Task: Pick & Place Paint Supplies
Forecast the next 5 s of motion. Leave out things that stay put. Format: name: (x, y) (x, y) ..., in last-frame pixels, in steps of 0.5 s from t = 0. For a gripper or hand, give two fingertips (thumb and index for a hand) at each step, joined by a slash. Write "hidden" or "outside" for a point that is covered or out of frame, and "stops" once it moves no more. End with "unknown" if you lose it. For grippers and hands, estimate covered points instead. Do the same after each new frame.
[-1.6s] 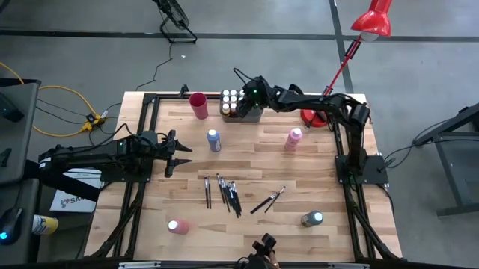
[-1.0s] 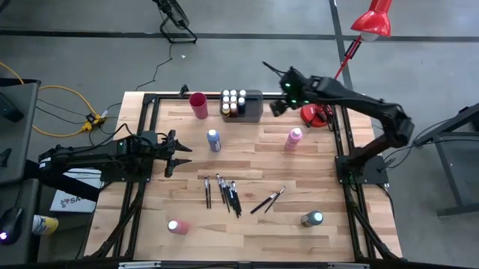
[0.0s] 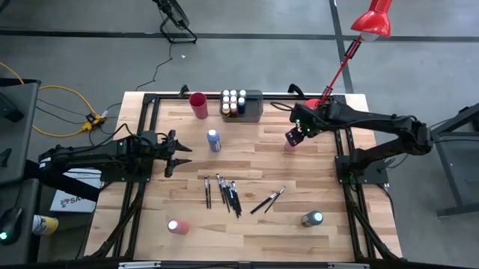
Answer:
light pink paint bottle: (293, 139) (293, 139) (288, 135) (267, 114) (252, 101) (254, 100) (254, 98) stops
robot's right gripper: (293, 136)/(303, 131) (291, 134)/(299, 130) (292, 133)/(296, 131) (273, 104)/(277, 101) (254, 89)/(258, 86) (253, 91)/(257, 89) (253, 87)/(257, 84) (252, 87)/(259, 82) (254, 84)/(264, 77) (280, 109)/(288, 99) (296, 144)/(304, 134)

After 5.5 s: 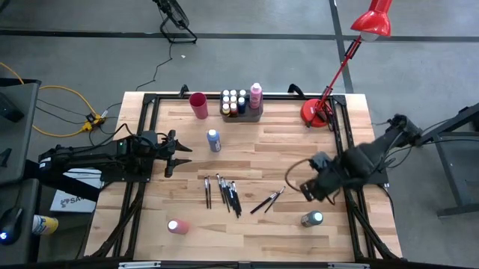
dark teal paint bottle: (311, 219) (311, 219) (311, 219) (311, 219) (308, 217) (288, 186) (265, 136) (260, 108) (257, 105) stops
hand on the right: outside outside outside outside outside outside outside outside (285, 267)/(290, 259) (284, 262)/(289, 250) (283, 259)/(286, 247)
robot's right gripper: (312, 190)/(324, 184) (315, 210)/(329, 208) (313, 218)/(326, 217) (314, 217)/(322, 216) (313, 214)/(319, 213) (297, 185)/(302, 182) (273, 134)/(276, 130) (267, 107)/(268, 102) (260, 102)/(262, 97) (261, 103)/(262, 98) (258, 101)/(260, 95)

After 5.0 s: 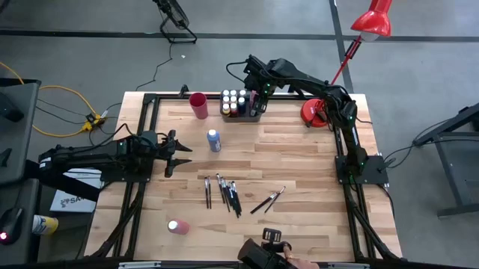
robot's left gripper: (192, 152)/(192, 160) (192, 152)/(192, 160) (192, 152)/(192, 160) (192, 152)/(192, 160) (193, 151)/(192, 160) (195, 153)/(193, 163) (199, 131)/(201, 144) (211, 129)/(214, 142) (212, 128)/(216, 140) (215, 126)/(219, 138) (216, 129)/(219, 137)
robot's right gripper: (258, 101)/(260, 95) (257, 101)/(259, 94) (258, 97)/(261, 88) (264, 93)/(268, 85) (274, 99)/(280, 92) (270, 110)/(277, 104) (268, 115)/(276, 109) (271, 116)/(279, 110) stops

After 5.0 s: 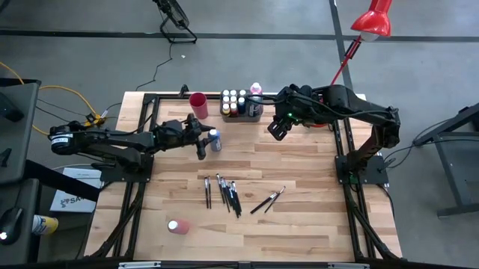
blue paint bottle: (215, 140) (215, 140) (216, 141) (226, 132) (236, 122) (245, 113) (243, 108) (241, 105) stops
robot's left gripper: (216, 129)/(219, 137) (217, 131)/(218, 137) (216, 132)/(218, 138) (219, 129)/(220, 134) (234, 115)/(235, 121) (247, 103)/(248, 109) (244, 95)/(245, 101) (242, 95)/(244, 100) (244, 98)/(246, 102) (241, 94)/(244, 98) (239, 91)/(243, 97)

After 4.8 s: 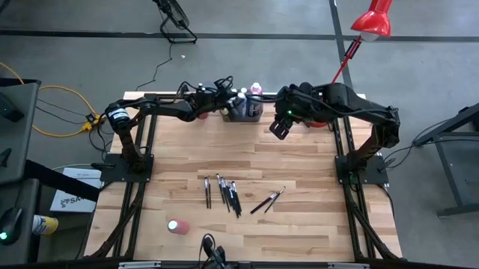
robot's left gripper: (240, 92)/(243, 97) (240, 92)/(243, 98) (240, 93)/(244, 101) (240, 92)/(244, 103) (237, 87)/(242, 98) (214, 109)/(214, 123) (184, 150)/(181, 162) (168, 186)/(161, 196) (169, 199)/(155, 212) (176, 205)/(163, 218) (182, 211)/(170, 224)
robot's right gripper: (275, 116)/(282, 108) (276, 115)/(282, 107) (276, 115)/(282, 107) (275, 115)/(282, 108) (276, 116)/(282, 108) (277, 111)/(282, 102) (270, 115)/(273, 106) (271, 131)/(275, 122) (273, 144)/(277, 135) (273, 149)/(277, 139) (273, 151)/(277, 141)

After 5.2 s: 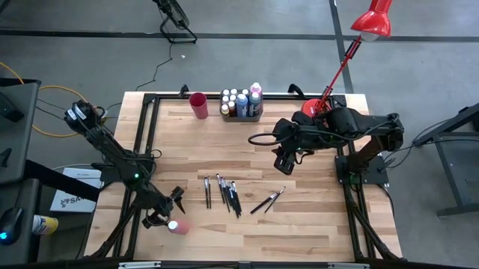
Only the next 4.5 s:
coral pink paint bottle: (178, 226) (181, 227) (182, 226) (187, 220) (202, 202) (213, 180) (216, 170) (218, 168) (222, 166) (227, 164)
robot's left gripper: (185, 215)/(172, 228) (189, 221)/(176, 234) (192, 221)/(179, 235) (191, 221)/(185, 230) (209, 199)/(205, 208) (218, 170)/(216, 179) (219, 166)/(217, 175) (219, 166)/(216, 175) (219, 166)/(216, 175) (218, 158)/(214, 175)
robot's right gripper: (273, 152)/(277, 142) (273, 152)/(277, 142) (273, 152)/(277, 142) (272, 151)/(277, 142) (251, 154)/(254, 144) (234, 170)/(236, 159) (217, 173)/(219, 162) (212, 173)/(214, 164) (212, 172)/(214, 166) (221, 167)/(223, 161)

